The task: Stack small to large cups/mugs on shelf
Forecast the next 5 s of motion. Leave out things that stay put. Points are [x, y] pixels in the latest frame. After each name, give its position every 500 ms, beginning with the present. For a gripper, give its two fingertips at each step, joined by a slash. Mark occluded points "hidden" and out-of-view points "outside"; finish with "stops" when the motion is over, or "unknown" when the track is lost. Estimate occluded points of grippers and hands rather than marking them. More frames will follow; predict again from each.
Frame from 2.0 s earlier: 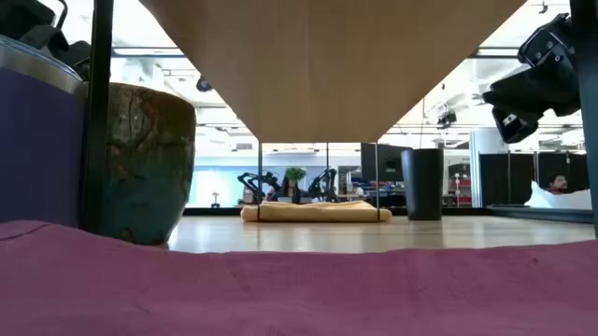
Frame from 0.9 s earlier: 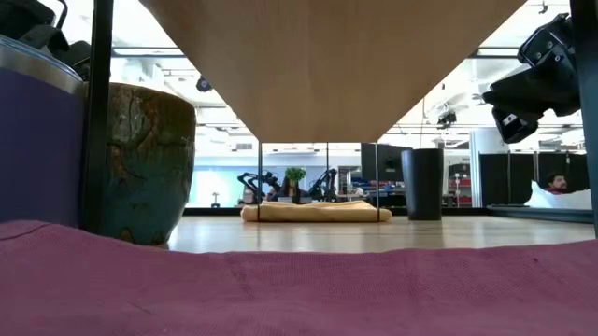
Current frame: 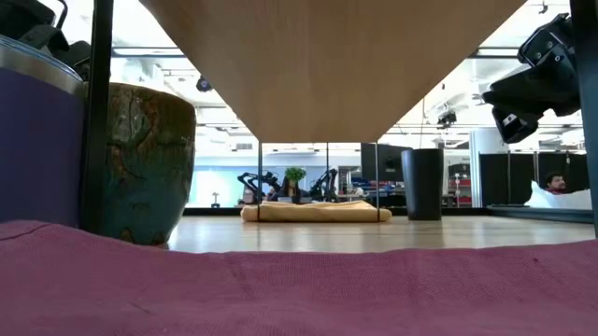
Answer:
black plastic cup: [422, 184] [422, 184] [422, 184] [422, 184] [422, 184] [422, 184] [422, 184] [422, 184] [422, 183] [422, 122] hidden
right gripper: [483, 96]/[491, 87] [483, 96]/[491, 87] [508, 32]/[510, 15] outside outside outside [435, 119]/[452, 121] [432, 149]/[450, 151] [434, 159]/[443, 158] [435, 97]/[441, 97] outside

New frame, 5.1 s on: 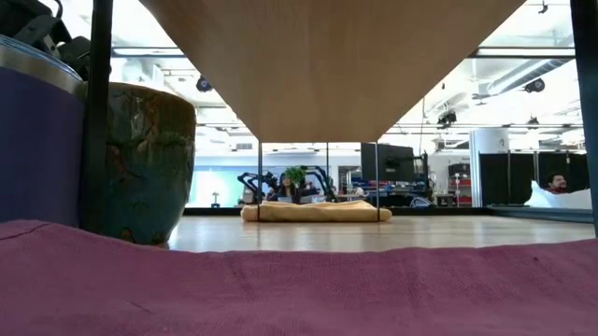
green-brown glazed ceramic mug: [135, 163] [135, 163] [135, 163] [135, 163] [135, 163] [135, 163] [135, 163] [135, 163] [135, 163] [138, 138] [144, 101]
left gripper: [110, 70]/[118, 100] [111, 70]/[118, 100] [111, 70]/[119, 100] [110, 64]/[123, 94] [113, 37]/[134, 62] [124, 4]/[145, 17] [126, 39]/[150, 43] [123, 93]/[151, 94] [130, 109]/[149, 105] [135, 88]/[146, 87] [140, 50]/[151, 49]

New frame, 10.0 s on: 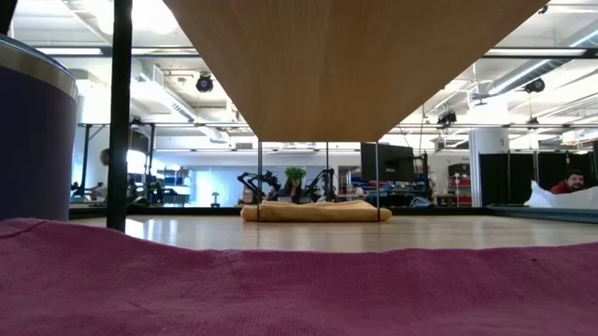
purple steel-rimmed mug: [29, 142] [29, 142] [29, 142] [29, 142] [29, 142] [29, 142] [29, 142] [29, 142] [29, 142] [26, 138] [103, 64]

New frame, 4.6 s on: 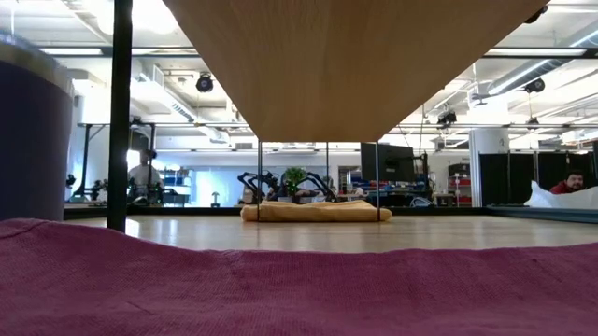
purple steel-rimmed mug: [25, 137] [122, 46] hidden hidden hidden hidden hidden hidden hidden hidden hidden

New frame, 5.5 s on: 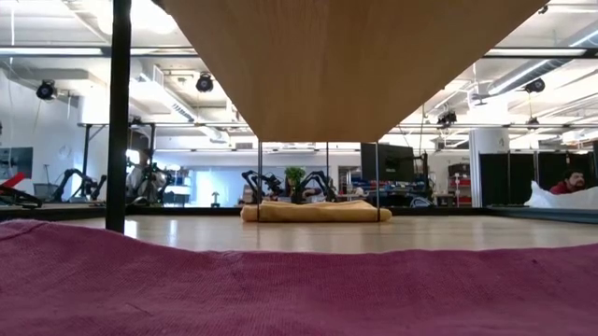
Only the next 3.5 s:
left gripper: outside outside [152, 53]/[164, 80] [133, 82]/[146, 105] [135, 87]/[148, 109] stops
right gripper: outside outside [481, 19]/[486, 13] [490, 52]/[493, 46] [478, 93]/[482, 87] stops

